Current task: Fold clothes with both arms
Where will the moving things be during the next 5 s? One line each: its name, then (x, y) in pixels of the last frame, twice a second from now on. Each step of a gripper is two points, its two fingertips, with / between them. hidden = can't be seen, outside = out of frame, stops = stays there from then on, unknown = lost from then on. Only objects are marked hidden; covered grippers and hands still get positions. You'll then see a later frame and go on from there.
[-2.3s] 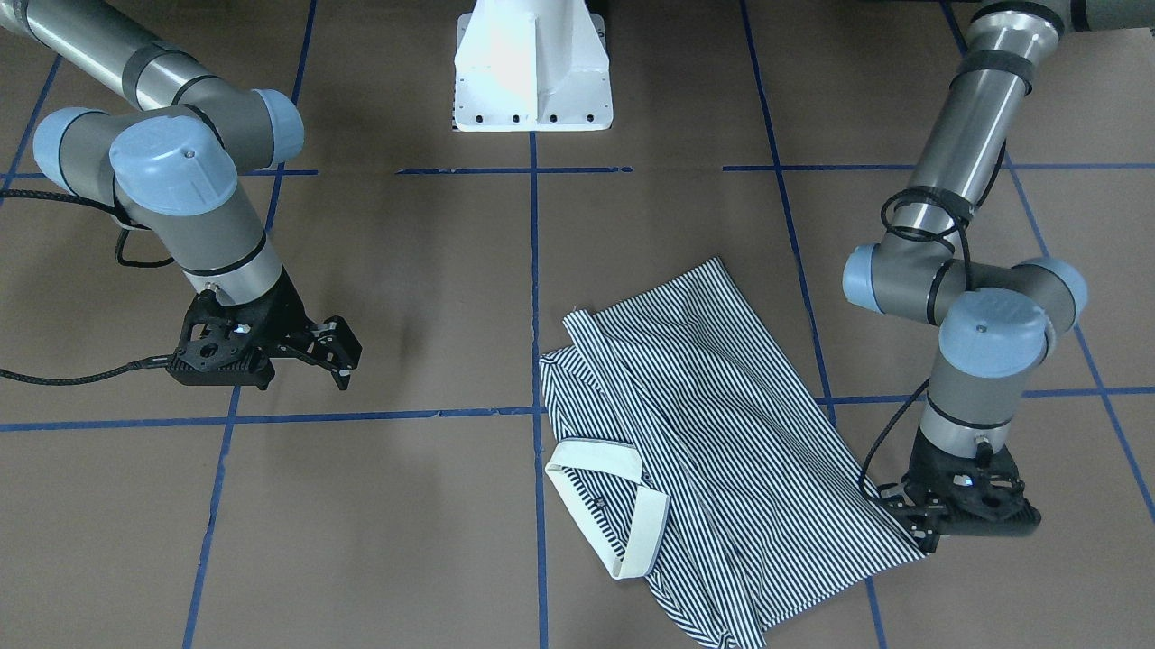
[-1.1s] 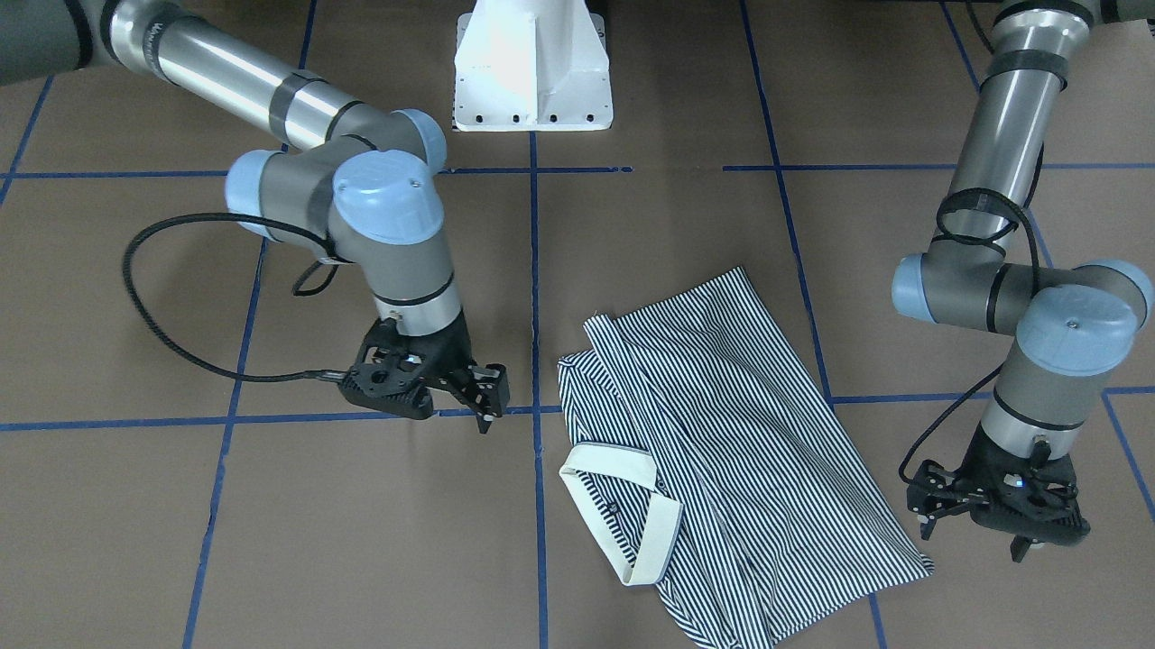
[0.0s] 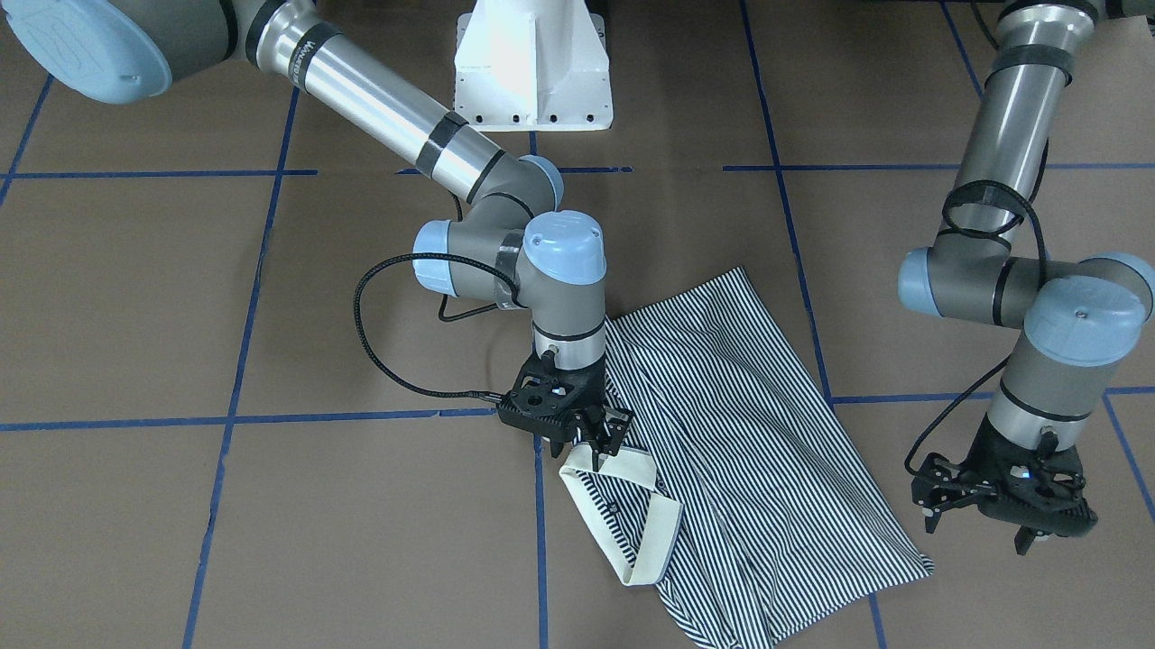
striped shirt with white collar: (731, 465) (731, 465) (710, 460) (638, 440) (596, 427) (579, 421) (561, 415) stops
robot's left gripper: (1015, 549)/(931, 528) (1015, 545)/(930, 524) (1013, 544)/(929, 523) (1009, 545)/(924, 523) (998, 543)/(914, 520) (995, 542)/(911, 518) (987, 534)/(905, 510) (977, 527)/(897, 502) stops
robot's right gripper: (599, 468)/(560, 455) (587, 465)/(575, 461) (582, 451)/(578, 449) (500, 406)/(497, 405) (429, 367)/(425, 366) (414, 361)/(402, 357) (412, 314)/(351, 306) (475, 263)/(413, 263) (504, 244)/(456, 252) (505, 245)/(477, 251) (499, 247)/(495, 248)

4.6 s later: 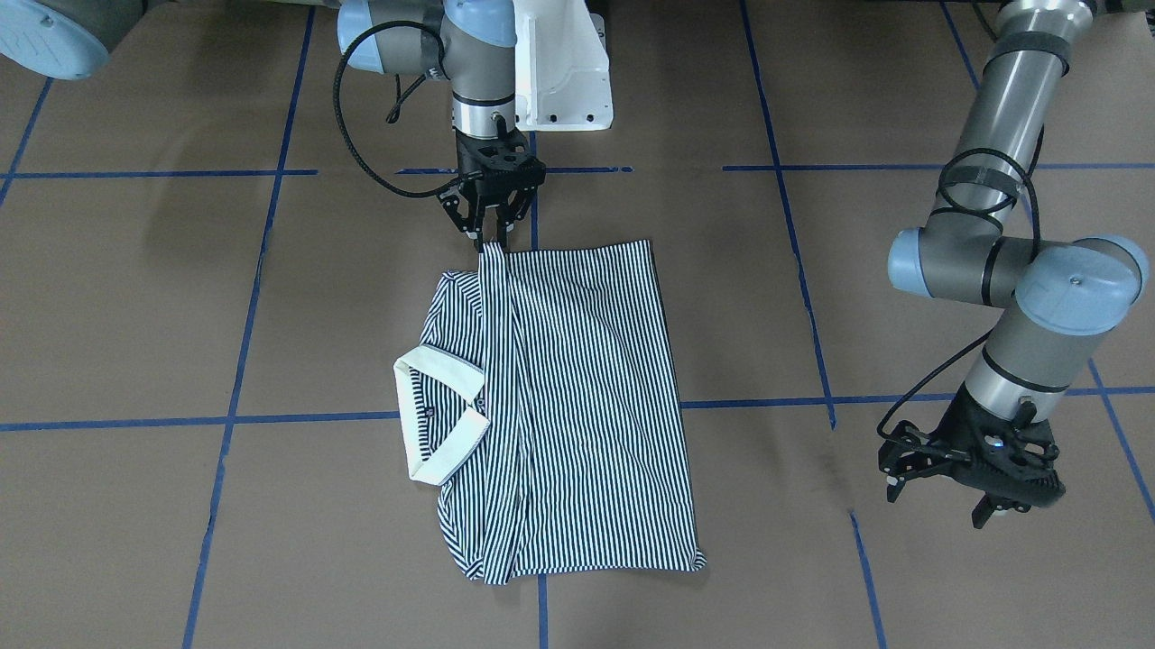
robot's right gripper: (504, 245)/(480, 251) (498, 248)/(496, 248) (507, 251)/(506, 251) (483, 242)/(483, 242) (452, 221)/(451, 221) (466, 218)/(436, 218) (491, 252)/(426, 256) (495, 274)/(446, 277) (477, 282)/(453, 284) (456, 287)/(456, 287) (433, 288)/(430, 288)

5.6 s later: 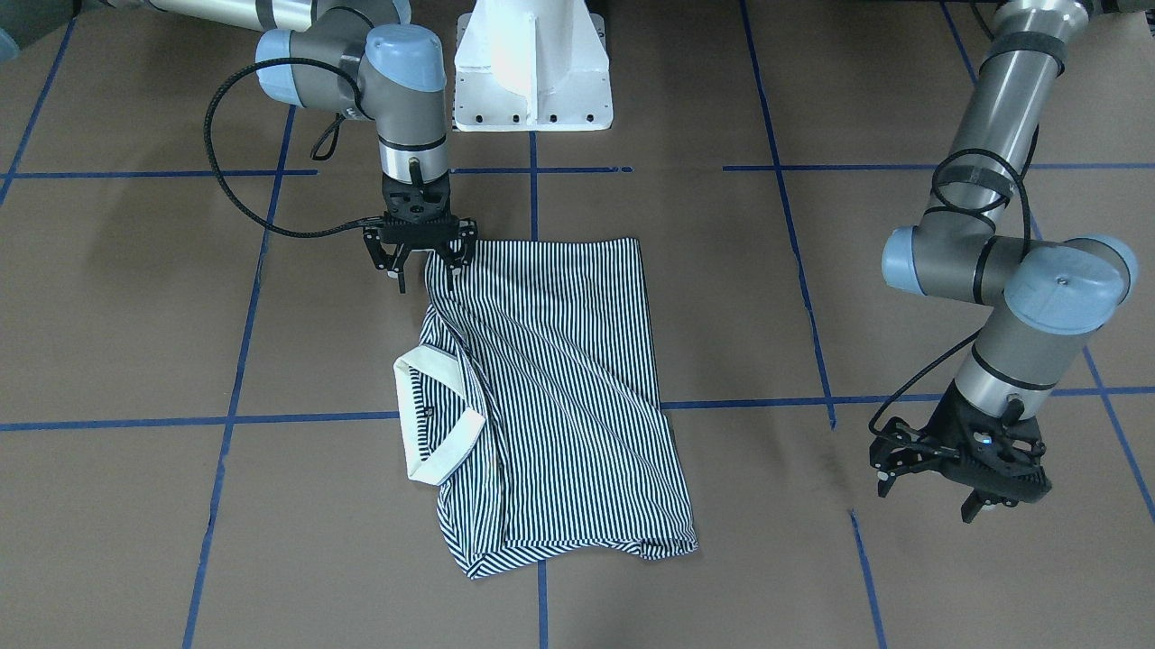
robot's right gripper: (449, 289)/(408, 292) (495, 332)/(434, 334) (504, 384)/(471, 385) (497, 395)/(470, 397) (484, 398)/(483, 398) (499, 405)/(498, 405) (475, 419)/(474, 419) (454, 421)/(422, 425) (468, 424)/(398, 431) (502, 449)/(430, 450) (512, 451)/(442, 447)

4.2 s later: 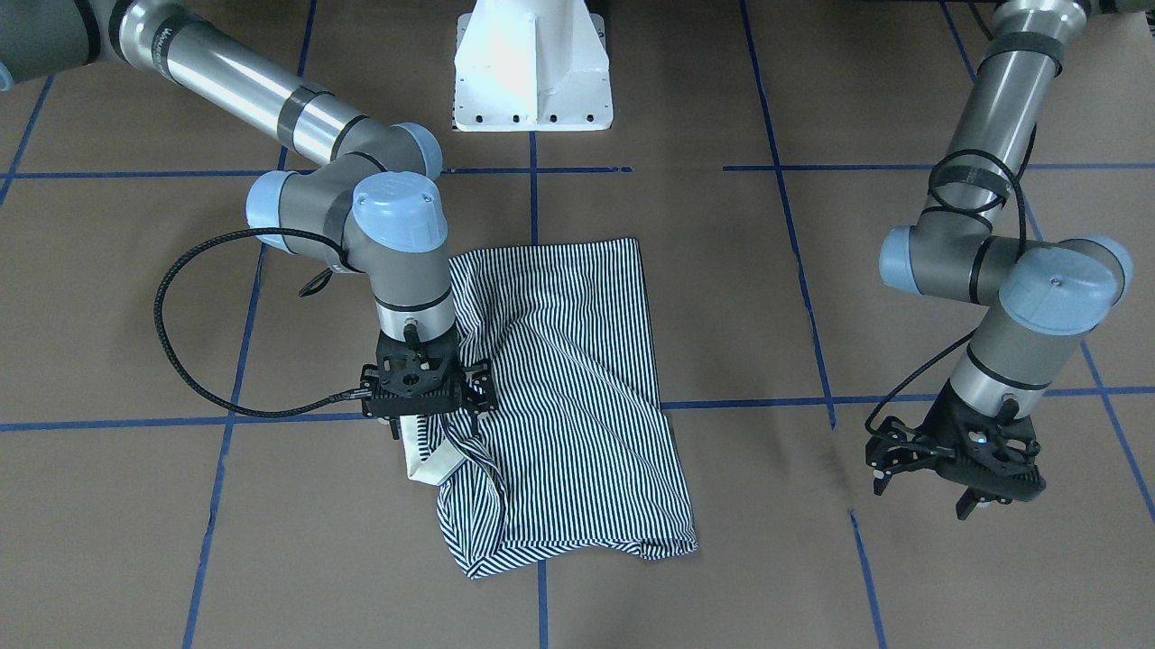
robot's left gripper: (955, 514)/(879, 490) (955, 513)/(879, 490) (950, 511)/(875, 488) (949, 510)/(873, 487) (945, 509)/(869, 485) (918, 475)/(846, 452) (797, 395)/(735, 377) (699, 303)/(644, 286) (635, 258)/(609, 256) (637, 255)/(613, 256) (644, 257)/(620, 259)
robot's right gripper: (473, 431)/(402, 435) (511, 451)/(440, 450) (508, 452)/(439, 448) (489, 461)/(421, 458) (412, 502)/(338, 497) (390, 489)/(310, 485) (423, 369)/(348, 366) (470, 283)/(408, 280) (483, 264)/(429, 262) stops

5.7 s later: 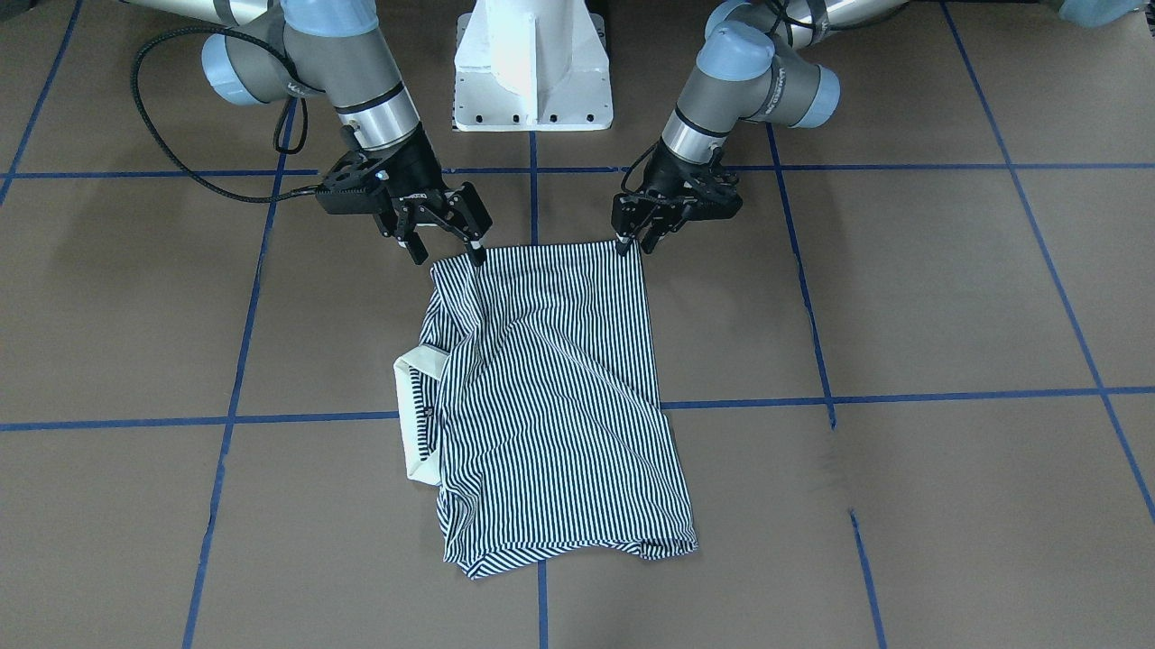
striped shirt with white collar: (552, 406) (552, 406) (552, 406) (552, 406) (552, 406) (552, 406) (552, 403) (552, 398) (552, 393) (542, 300) (545, 290)
robot's left gripper: (642, 253)/(619, 255) (637, 249)/(613, 250) (625, 248)/(620, 249) (619, 246)/(618, 246) (616, 244)/(616, 244) (616, 244)/(615, 244) (616, 243)/(615, 243) (616, 243)/(614, 243) (607, 225)/(606, 225) (607, 115)/(606, 114) (625, 146)/(624, 146)
robot's right gripper: (481, 264)/(427, 263) (480, 265)/(426, 263) (480, 266)/(426, 264) (482, 266)/(432, 260) (480, 291)/(436, 280) (479, 293)/(436, 281) (477, 291)/(444, 281) (464, 288)/(460, 286) (466, 271)/(462, 270) (451, 192)/(447, 191) (465, 216)/(461, 215)

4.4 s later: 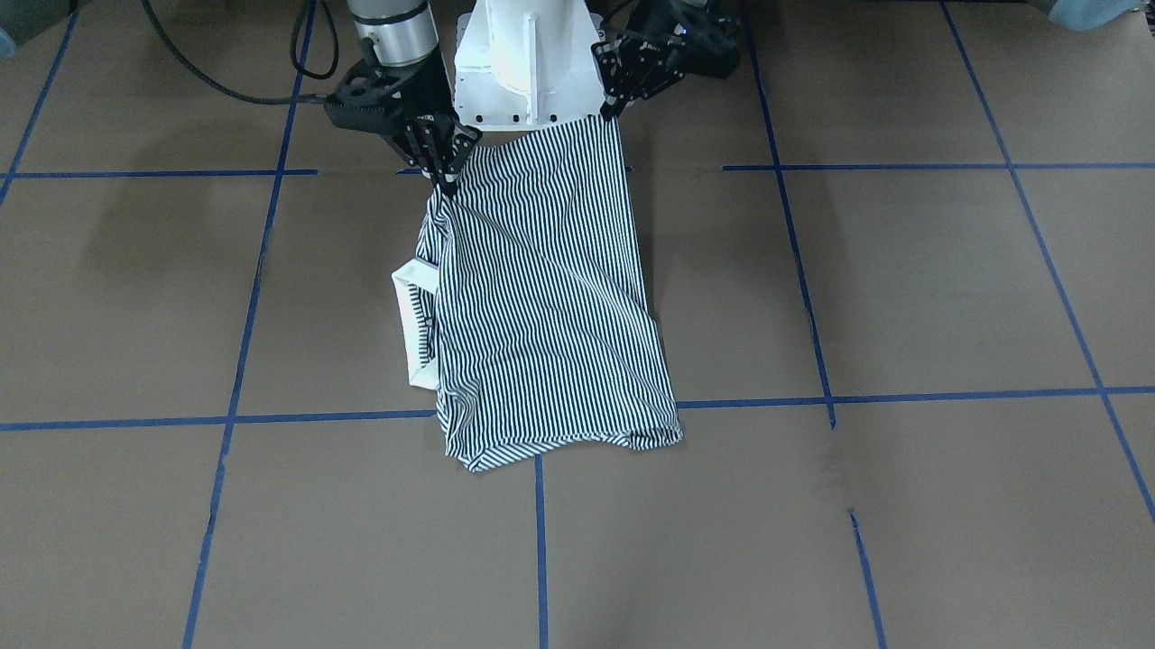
striped shirt with white collar: (541, 301) (545, 292) (550, 337) (551, 341) (552, 345) (552, 346) (552, 346) (552, 351) (551, 357) stops
robot's left gripper: (605, 127)/(604, 127) (621, 133)/(620, 133) (650, 238)/(649, 238) (660, 324)/(659, 324) (670, 360)/(669, 360) (706, 371)/(673, 368) (755, 374)/(687, 362) stops
robot's right gripper: (453, 200)/(449, 199) (462, 207)/(457, 206) (483, 306)/(478, 305) (495, 380)/(490, 378) (487, 393)/(482, 391) (501, 398)/(467, 389) (539, 372)/(472, 362) (551, 347)/(486, 345) (545, 355)/(481, 353) (528, 412)/(462, 405) (485, 476)/(413, 466)

